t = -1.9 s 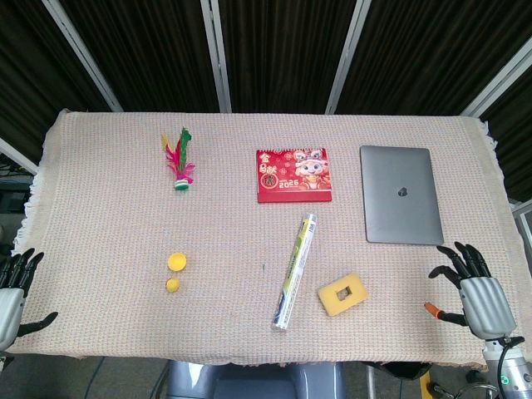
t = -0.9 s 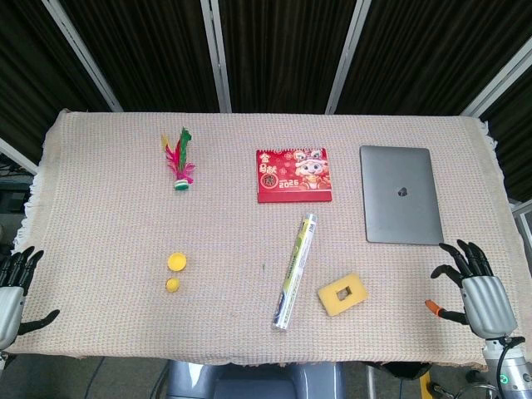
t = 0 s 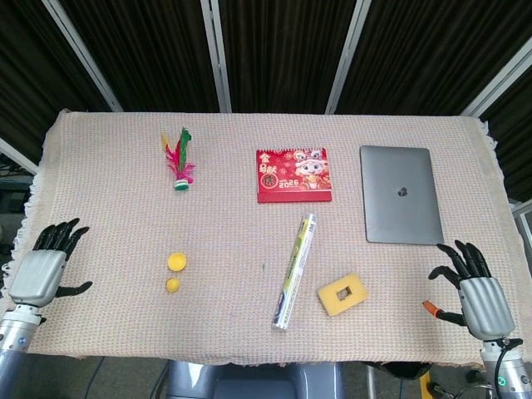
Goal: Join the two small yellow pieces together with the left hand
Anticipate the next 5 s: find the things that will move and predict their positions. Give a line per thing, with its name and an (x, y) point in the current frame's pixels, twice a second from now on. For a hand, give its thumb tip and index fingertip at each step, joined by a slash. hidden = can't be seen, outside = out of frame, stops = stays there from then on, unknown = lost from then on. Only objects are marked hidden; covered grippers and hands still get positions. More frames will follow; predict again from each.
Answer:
left hand: (91, 283)/(89, 228) (139, 283)/(138, 240) (167, 297)/(170, 262) (164, 293)/(163, 269) (168, 289)/(165, 273) (174, 290)/(172, 275) (176, 289)/(174, 275) (178, 290)/(177, 274) (177, 291)/(177, 271) (180, 293)/(179, 273) (180, 294)/(177, 278)

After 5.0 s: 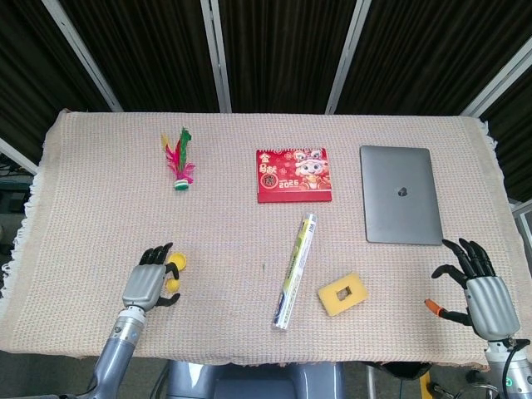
small yellow ball: (172, 285) (172, 285) (172, 285) (172, 285) (173, 284) (174, 283) (174, 285) (175, 284) (174, 282) (164, 272) (165, 263)
left hand: (180, 294)/(177, 278) (176, 291)/(175, 278) (173, 290)/(171, 277) (172, 289)/(169, 277) (172, 289)/(169, 280) (171, 291)/(167, 279) (176, 292)/(172, 278) (179, 291)/(175, 278) (177, 289)/(173, 276) (167, 279)/(163, 265) (168, 270)/(163, 256)

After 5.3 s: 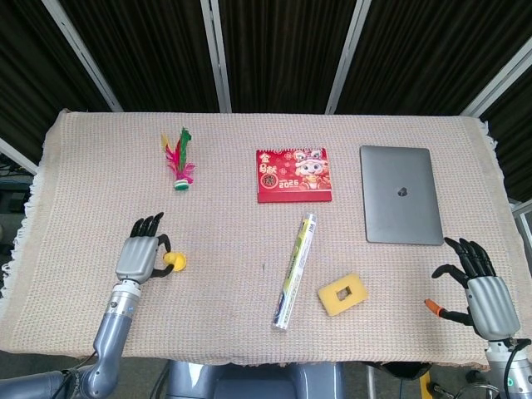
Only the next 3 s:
left hand: (173, 265)/(169, 251) (174, 271)/(171, 258) (177, 271)/(173, 257) (180, 270)/(177, 250) (170, 267)/(170, 232) (136, 267)/(132, 222) (96, 294)/(83, 238)

